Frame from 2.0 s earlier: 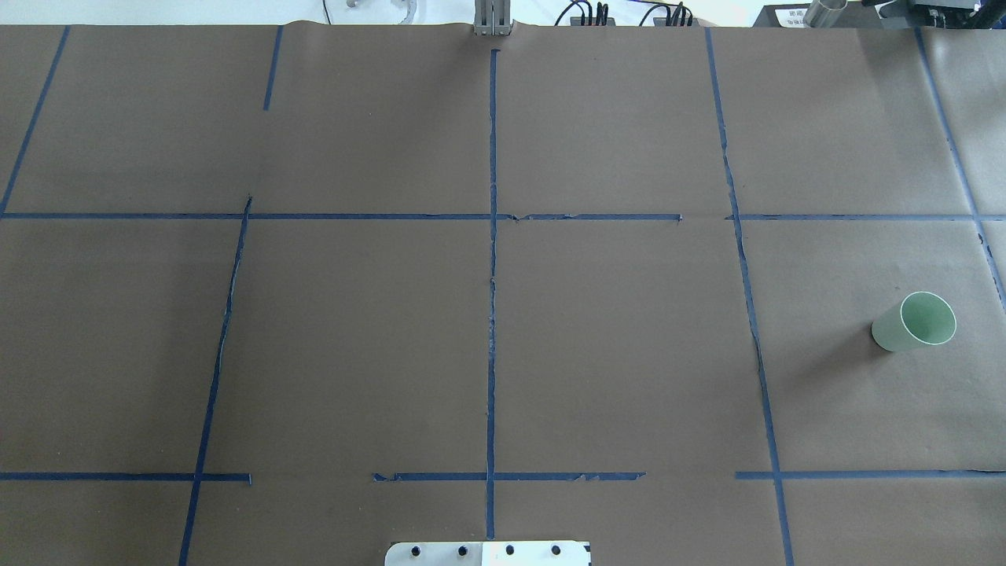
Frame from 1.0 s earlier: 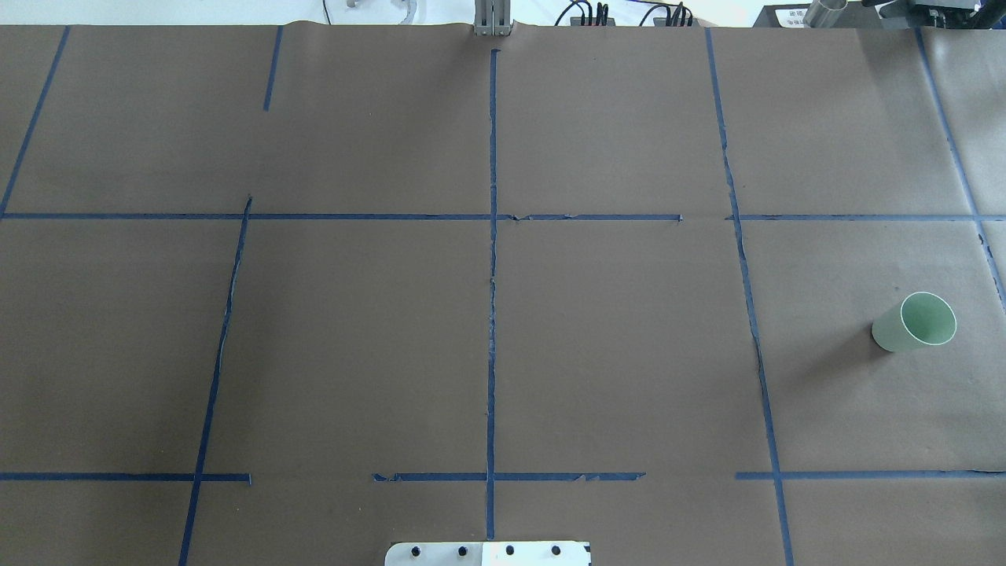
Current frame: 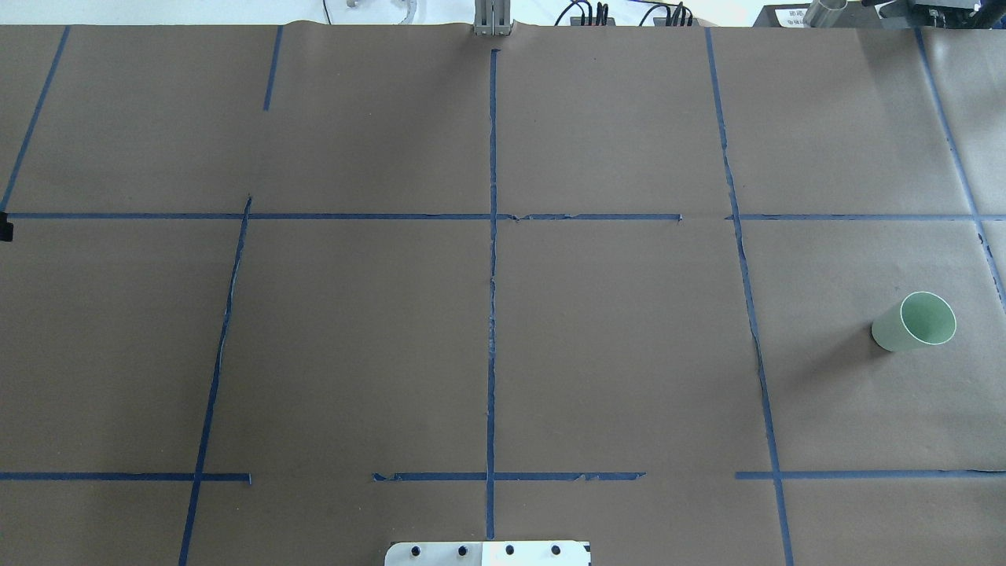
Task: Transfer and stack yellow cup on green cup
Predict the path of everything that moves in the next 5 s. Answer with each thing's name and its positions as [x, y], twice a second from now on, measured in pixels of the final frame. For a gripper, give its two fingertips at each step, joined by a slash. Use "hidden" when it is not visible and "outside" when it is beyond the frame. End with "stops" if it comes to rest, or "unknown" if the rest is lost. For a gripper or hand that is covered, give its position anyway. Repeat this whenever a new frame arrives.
robot's left gripper: outside/[1, 234] outside/[14, 274] outside outside outside outside outside outside outside outside outside

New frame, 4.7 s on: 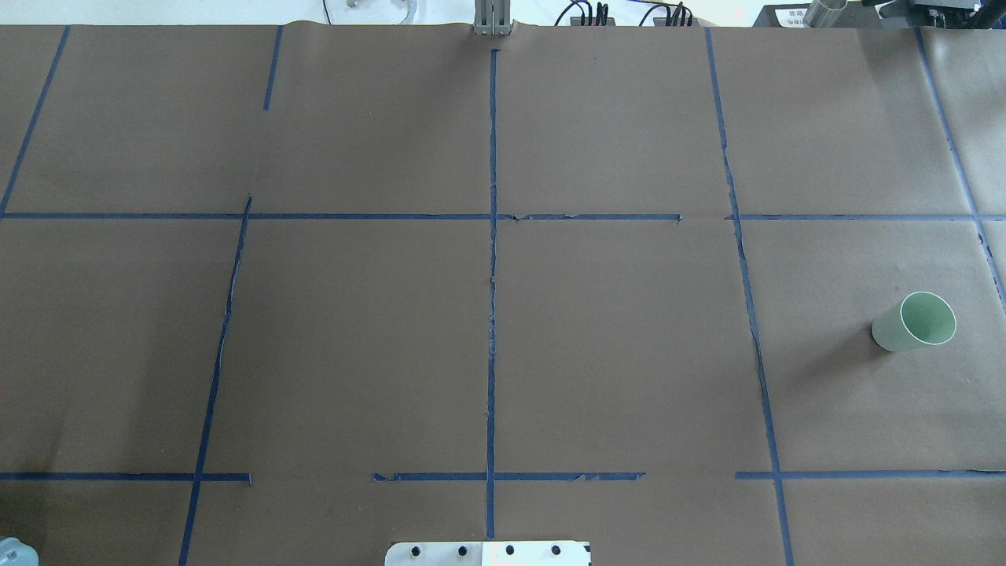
yellow cup: hidden hidden hidden hidden hidden hidden hidden [35, 53] [113, 55] [250, 57] [376, 75]
robot's left gripper: outside outside outside outside outside outside outside outside/[6, 93] [76, 21]/[121, 15] [237, 39]/[285, 35] [366, 91]/[415, 89]

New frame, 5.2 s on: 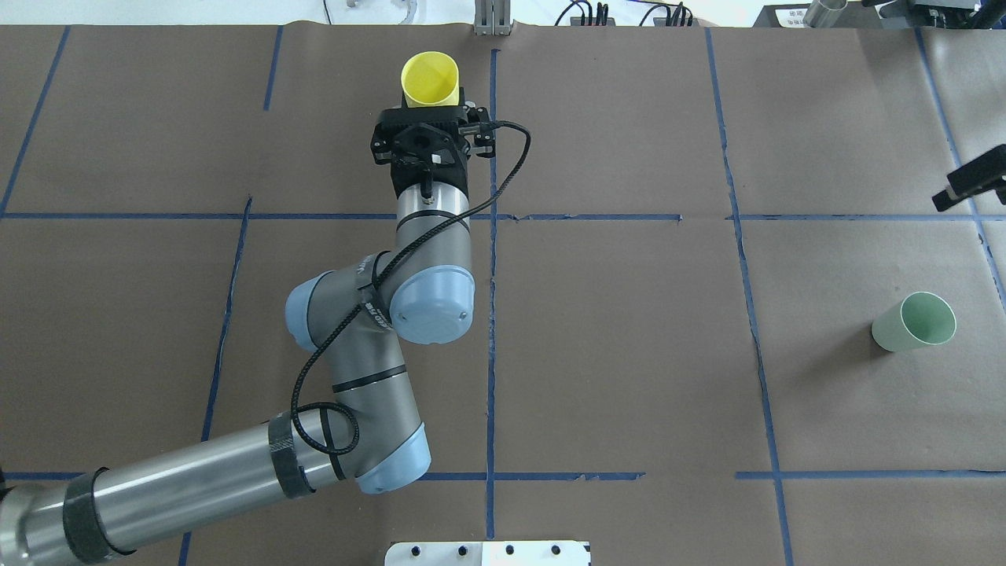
yellow cup: [431, 90] [463, 113] [468, 130] stops
robot's left gripper: [408, 97]/[456, 95] [439, 117]/[487, 114] [445, 133]/[493, 131] [449, 138]/[496, 136] stops
robot's right gripper: [940, 207]/[1000, 201] [766, 146]/[836, 151] [615, 102]/[690, 109] [484, 62]/[561, 68] [462, 108]/[534, 106] [468, 117]/[529, 114] [472, 119]/[526, 117] [480, 128]/[520, 126] [482, 137]/[515, 136] [496, 134]/[498, 134] [495, 128]/[497, 128]

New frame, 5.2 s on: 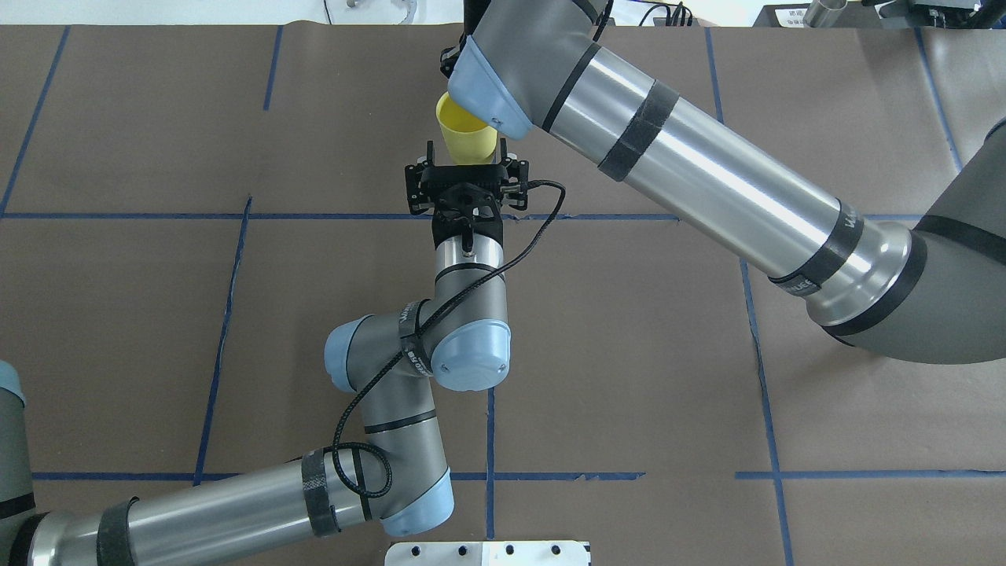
yellow cup: [467, 127] [454, 31] [503, 14] [626, 69] [791, 171] [906, 263] [945, 303] [951, 310] [953, 310] [928, 315] [924, 316]
robot's left gripper: [435, 145]/[497, 142] [424, 162]/[488, 161] [410, 164]/[474, 173] [356, 138]/[420, 152] [259, 158]/[326, 172] [219, 184]/[290, 195] [222, 192]/[293, 199] [223, 191]/[295, 198] [223, 191]/[295, 197] [223, 191]/[295, 197] [214, 201]/[284, 213]
robot's right gripper: [494, 121]/[496, 121] [486, 32]/[488, 32] outside [654, 72]/[656, 72] [813, 162]/[815, 161] [940, 267]/[942, 267] [973, 304]/[974, 303] [973, 305]/[975, 304] [975, 305]/[977, 304] [965, 310]/[994, 301] [979, 310]/outside

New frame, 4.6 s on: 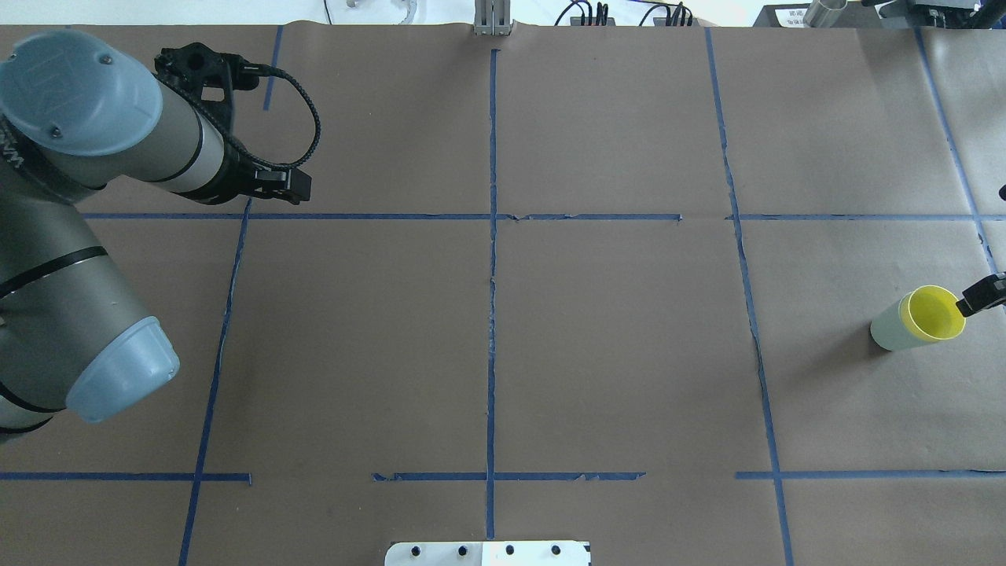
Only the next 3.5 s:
robot's left gripper: [223, 191]/[295, 198] [204, 200]/[273, 214] [25, 175]/[88, 203] outside outside outside outside outside
robot's right gripper: [963, 310]/[998, 300] [987, 310]/outside outside outside outside stops

